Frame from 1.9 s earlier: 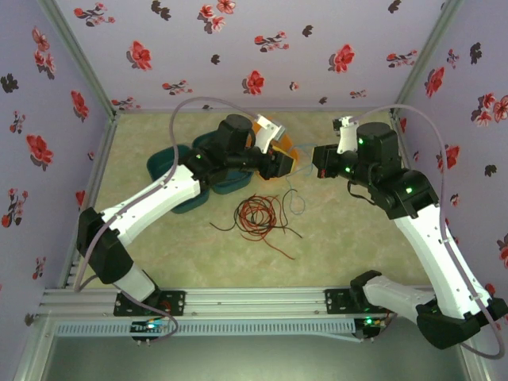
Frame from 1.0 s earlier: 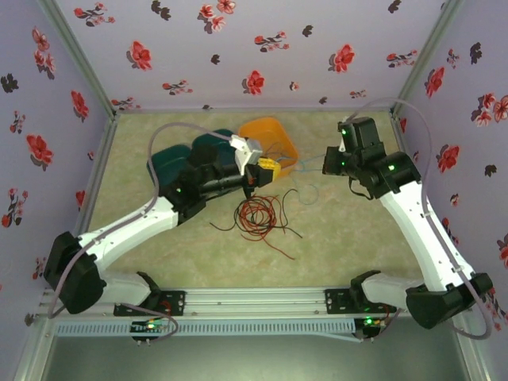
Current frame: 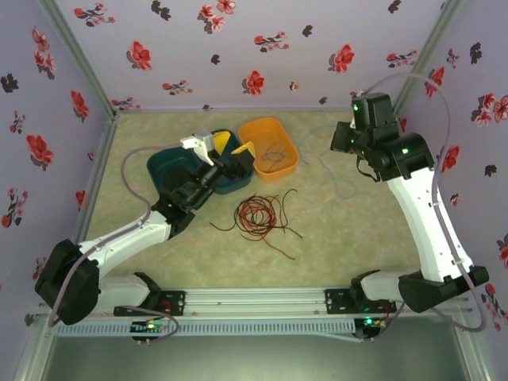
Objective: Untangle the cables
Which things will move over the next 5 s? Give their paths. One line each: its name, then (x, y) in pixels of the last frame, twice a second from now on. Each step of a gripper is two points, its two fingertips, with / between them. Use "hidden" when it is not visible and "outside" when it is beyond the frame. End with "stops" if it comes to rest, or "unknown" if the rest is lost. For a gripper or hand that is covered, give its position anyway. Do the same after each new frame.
light blue cable: (325, 161) (305, 146) (284, 132) (268, 123) (267, 138) (266, 150) (264, 154) stops
robot's left gripper: (229, 133)/(251, 143) (218, 149)/(243, 155) (210, 161)/(237, 166) (209, 165)/(236, 170) (209, 168)/(235, 172) (210, 170)/(236, 174) (210, 176)/(235, 178) (210, 175)/(236, 176) (230, 186)/(252, 190) (252, 187)/(266, 191) (258, 197)/(266, 200)
robot's right gripper: (343, 134)/(343, 134) (318, 93)/(319, 93) (296, 83)/(296, 83) (287, 90)/(287, 90) (284, 118)/(284, 118) (280, 145)/(280, 145) (277, 154)/(283, 153) (281, 149)/(294, 148) (294, 170)/(317, 173) (302, 187)/(329, 195) (304, 189)/(330, 200)

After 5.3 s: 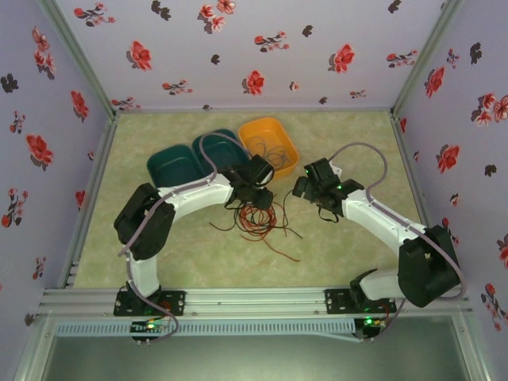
red cable: (266, 228) (266, 228) (266, 228) (263, 223) (250, 197) (238, 172) (228, 159) (222, 156) (224, 158) (224, 163) (223, 164)
robot's left gripper: (257, 199)/(267, 202) (258, 194)/(269, 198) (253, 218)/(265, 221) (259, 222)/(261, 222) (260, 205)/(261, 206) (229, 170)/(230, 170) (207, 143)/(208, 143) (205, 142)/(206, 142) (214, 149)/(215, 149) (209, 153)/(216, 155) (201, 137)/(222, 141)
robot's right gripper: (302, 189)/(328, 199) (302, 189)/(328, 200) (302, 189)/(328, 200) (302, 190)/(328, 201) (307, 187)/(333, 198) (313, 181)/(340, 192) stops

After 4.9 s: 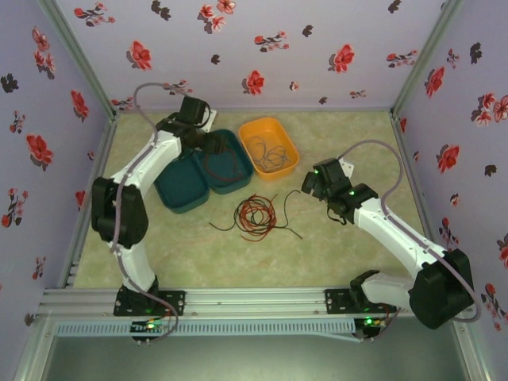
red cable: (257, 216) (257, 216) (257, 216) (257, 216) (257, 216) (258, 216) (259, 217) (259, 212) (257, 205) (256, 197) (259, 193)
robot's left gripper: (202, 141)/(220, 145) (202, 158)/(230, 164) (205, 183)/(232, 188) (241, 192)/(258, 204) (251, 202)/(261, 210) (254, 212)/(257, 214) (259, 214)/(260, 214) (262, 208)/(262, 209) (258, 196)/(258, 196) (254, 178)/(255, 179) (259, 177)/(259, 178)
robot's right gripper: (313, 182)/(340, 193) (302, 187)/(326, 194) (284, 194)/(301, 198) (285, 191)/(308, 198) (286, 190)/(310, 199) (284, 189)/(308, 198) (274, 195)/(297, 203) (271, 205)/(294, 212) (273, 206)/(295, 212) (274, 206)/(296, 213) (296, 202)/(321, 207)

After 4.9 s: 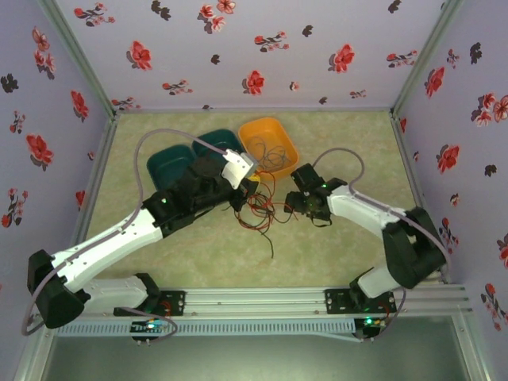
red cable: (258, 194) (261, 189) (263, 186) (264, 181) (265, 176) (262, 171) (258, 168) (252, 162) (245, 154) (242, 152) (240, 149)
black cable: (264, 208) (268, 217) (268, 218) (267, 219) (266, 219) (265, 219) (264, 218) (265, 215) (266, 210) (258, 209) (253, 209)
robot's left gripper: (258, 178)/(259, 178) (259, 175)/(260, 175) (261, 173)/(262, 174) (262, 174)/(263, 174) (257, 166)/(258, 167) (251, 157)/(252, 157) (253, 154)/(254, 154) (247, 148)/(248, 148) (230, 132)/(231, 132) stops
robot's right gripper: (292, 207)/(316, 212) (305, 193)/(331, 196) (278, 191)/(305, 186) (275, 182)/(305, 178) (287, 192)/(315, 192) (281, 193)/(307, 190) (259, 202)/(281, 196) (262, 203)/(273, 201) (277, 210)/(288, 208) (285, 208)/(292, 208) (281, 202)/(297, 195)

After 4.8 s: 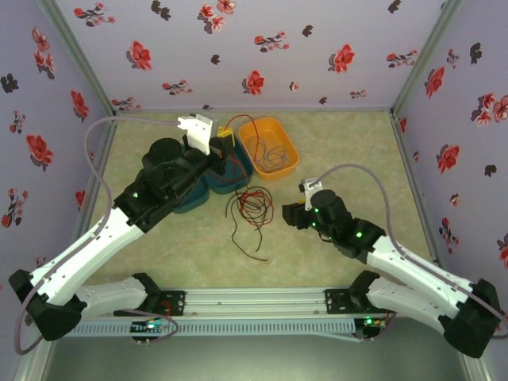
red cable: (240, 150) (239, 148) (237, 146) (230, 136) (215, 125) (206, 127) (212, 126) (223, 139) (230, 148) (227, 162) (227, 164)
red cable: (256, 207) (256, 207) (256, 208) (259, 208) (265, 207) (272, 207) (279, 206) (282, 206) stops
black cable: (253, 209) (254, 209) (254, 209) (256, 211) (259, 212) (263, 211) (270, 210) (280, 210) stops
robot's left gripper: (230, 129)/(231, 129) (234, 131)/(235, 131) (235, 132)/(236, 132) (214, 119)/(215, 119) (187, 106)/(188, 107) (184, 91)/(185, 91) (198, 93)/(198, 93) (214, 108)/(215, 108) (214, 119)/(215, 119) (215, 143)/(217, 143) (210, 140)/(228, 140)
robot's right gripper: (286, 205)/(300, 201) (265, 200)/(281, 191) (260, 206)/(263, 204) (279, 211)/(280, 211) (302, 210)/(303, 210) (314, 209)/(315, 209) (335, 206)/(336, 206) (343, 206)/(343, 206) (346, 206)/(346, 206) (345, 205)/(345, 205) (339, 202)/(340, 203)

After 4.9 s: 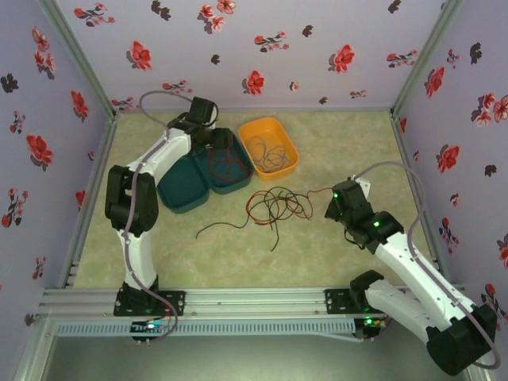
red cable: (283, 206) (283, 206) (283, 206) (283, 205) (283, 205) (283, 204) (289, 203) (294, 201) (292, 198) (291, 196) (290, 194)
black cable: (251, 214) (251, 214) (250, 214) (250, 214) (249, 214) (249, 214) (256, 213) (261, 213) stops
black cable: (281, 210) (281, 210) (281, 210) (281, 210) (281, 210) (282, 210) (288, 212) (293, 214) (292, 214) (290, 214) (287, 214)
robot's left gripper: (209, 141)/(227, 140) (220, 146)/(222, 146) (229, 153)/(229, 153) (228, 156)/(228, 156) (217, 152)/(228, 154) (208, 140)/(234, 147) (230, 150)/(255, 160) (274, 162)/(285, 175) (295, 169)/(303, 183) (305, 171)/(311, 178) (303, 165)/(304, 165)
robot's right gripper: (340, 203)/(341, 204) (337, 202)/(338, 202) (337, 202)/(338, 202) (335, 202)/(336, 202) (333, 198)/(334, 199) (336, 196)/(337, 196) (335, 184)/(336, 184) (320, 172)/(321, 172) (314, 167)/(315, 167) stops

